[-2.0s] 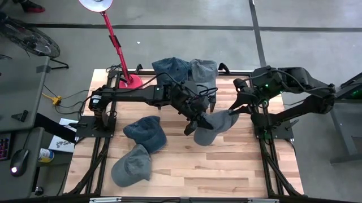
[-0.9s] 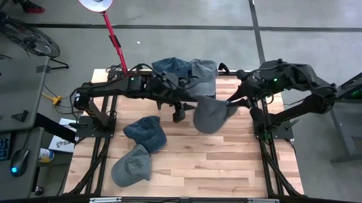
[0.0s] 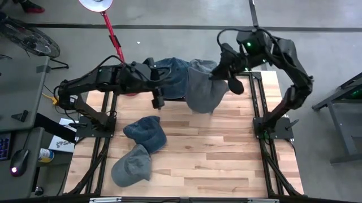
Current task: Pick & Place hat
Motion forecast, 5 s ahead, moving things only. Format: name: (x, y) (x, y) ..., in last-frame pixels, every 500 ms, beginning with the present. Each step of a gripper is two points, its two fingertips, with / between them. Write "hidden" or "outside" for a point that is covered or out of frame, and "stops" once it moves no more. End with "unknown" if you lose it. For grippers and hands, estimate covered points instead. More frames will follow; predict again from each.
gray baseball cap: (205, 90) (204, 78) (204, 76) (206, 76) (206, 76) (204, 75) stops
robot's left gripper: (171, 77)/(173, 85) (168, 77)/(170, 86) (170, 82)/(171, 90) (170, 83)/(171, 91) (170, 83)/(171, 91) (169, 84)/(170, 92) (169, 84)/(170, 92) (170, 83)/(171, 92) (171, 82)/(172, 91) stops
robot's right gripper: (209, 79)/(209, 77) (208, 68)/(208, 66) (212, 64)/(212, 62) (211, 63)/(211, 61) (210, 62)/(209, 60) (208, 57)/(208, 55) (204, 58)/(203, 56) (201, 55)/(201, 53) (200, 54)/(200, 53) (198, 58)/(198, 56) (198, 59)/(198, 57)

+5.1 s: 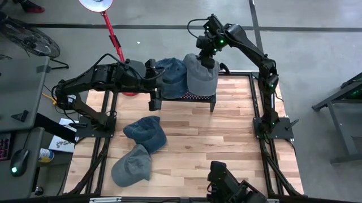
dark blue baseball cap: (147, 134) (147, 134) (147, 134) (147, 134) (147, 134) (147, 134) (147, 134) (147, 134) (145, 133) (145, 129) (145, 123)
robot's left gripper: (172, 81)/(173, 90) (172, 81)/(173, 90) (162, 88)/(164, 95) (150, 105)/(154, 111) (138, 118)/(143, 123) (133, 121)/(138, 124) (131, 120)/(139, 125) (131, 123)/(139, 128) (132, 126)/(136, 128) (137, 123)/(137, 123) (138, 114)/(138, 114)
robot's right gripper: (198, 59)/(199, 56) (201, 56)/(203, 49) (215, 60)/(217, 51) (230, 78)/(231, 67) (232, 90)/(231, 79) (233, 93)/(231, 82) (232, 89)/(231, 78) (232, 88)/(231, 77) (231, 85)/(232, 74) stops

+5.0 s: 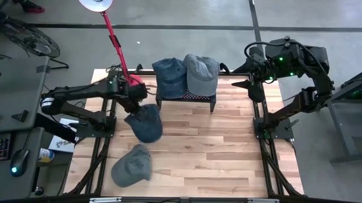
dark blue baseball cap: (145, 123) (147, 111) (164, 104) (168, 101) (168, 88) (167, 80) (168, 78) (169, 77) (171, 76) stops
robot's left gripper: (138, 114)/(138, 114) (147, 111)/(147, 111) (158, 102)/(158, 102) (162, 89)/(162, 90) (163, 78)/(163, 78) (162, 70)/(162, 70) (162, 65)/(162, 65) (164, 67)/(164, 67) (168, 65)/(168, 65) (170, 56)/(170, 57) (172, 56)/(172, 57)
robot's right gripper: (231, 85)/(232, 74) (231, 85)/(232, 74) (230, 83)/(230, 72) (228, 81)/(229, 70) (228, 80)/(229, 69) (223, 80)/(224, 69) (220, 77)/(222, 66) (220, 74)/(223, 63) (219, 72)/(222, 61) stops

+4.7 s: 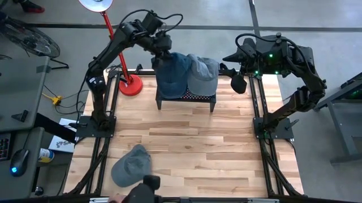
gray baseball cap: (132, 167) (132, 167) (132, 167) (132, 167) (132, 167) (132, 167) (132, 167) (132, 167) (132, 166) (133, 164) (140, 162)
robot's left gripper: (171, 58)/(171, 58) (172, 56)/(172, 57) (170, 50)/(170, 57) (161, 50)/(164, 60) (153, 81)/(156, 91) (149, 122)/(153, 131) (132, 146)/(138, 153) (129, 158)/(134, 165) (131, 157)/(135, 165) (132, 156)/(134, 160) (134, 158)/(134, 159)
robot's right gripper: (219, 71)/(222, 61) (219, 70)/(223, 60) (219, 70)/(222, 61) (218, 74)/(221, 64) (220, 84)/(220, 74) (224, 94)/(223, 83) (227, 102)/(223, 91) (228, 110)/(224, 99) (226, 108)/(225, 98) (225, 115)/(225, 104) (212, 137)/(212, 128)

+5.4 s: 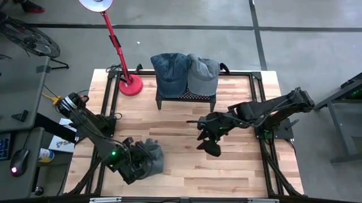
gray baseball cap: (147, 159) (160, 145) (167, 136) (170, 131) (171, 130) (186, 126) (206, 116) (210, 102) (207, 83) (206, 73) (206, 73)
robot's left gripper: (145, 155)/(145, 156) (160, 136)/(161, 137) (168, 128)/(169, 129) (168, 128)/(169, 129) (168, 128)/(169, 129) (166, 127)/(169, 134) (167, 122)/(170, 131) (175, 119)/(178, 127) (183, 103)/(185, 110) (182, 96)/(185, 103) (181, 92)/(184, 99)
robot's right gripper: (198, 149)/(198, 141) (181, 140)/(182, 132) (178, 129)/(179, 122) (178, 130)/(179, 125) (180, 129)/(180, 128) (187, 125)/(187, 124) (214, 114)/(214, 113) (219, 96)/(218, 95) (218, 73)/(217, 72) (215, 60)/(214, 59) (214, 57)/(213, 57)

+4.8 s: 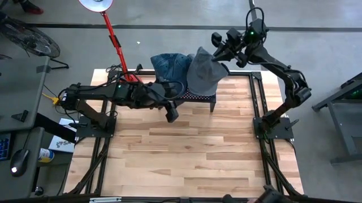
gray baseball cap: (205, 72) (208, 76) (208, 102) (208, 128) (210, 129) (207, 124) (205, 117) (198, 104) (194, 92) (193, 85) (193, 82)
robot's left gripper: (181, 94)/(184, 101) (183, 83)/(186, 90) (177, 81)/(177, 90) (188, 103)/(184, 110) (192, 115)/(187, 121) (193, 115)/(188, 121) (191, 116)/(191, 117) (185, 109)/(185, 109) (175, 101)/(175, 101) (175, 91)/(175, 91) (175, 90)/(175, 90)
robot's right gripper: (212, 59)/(211, 59) (218, 65)/(217, 64) (225, 100)/(223, 99) (224, 117)/(223, 116) (224, 119)/(222, 118) (220, 112)/(218, 111) (218, 109)/(216, 108) (225, 99)/(220, 96) (219, 76)/(218, 71) (212, 79)/(212, 73) (208, 76)/(208, 71)

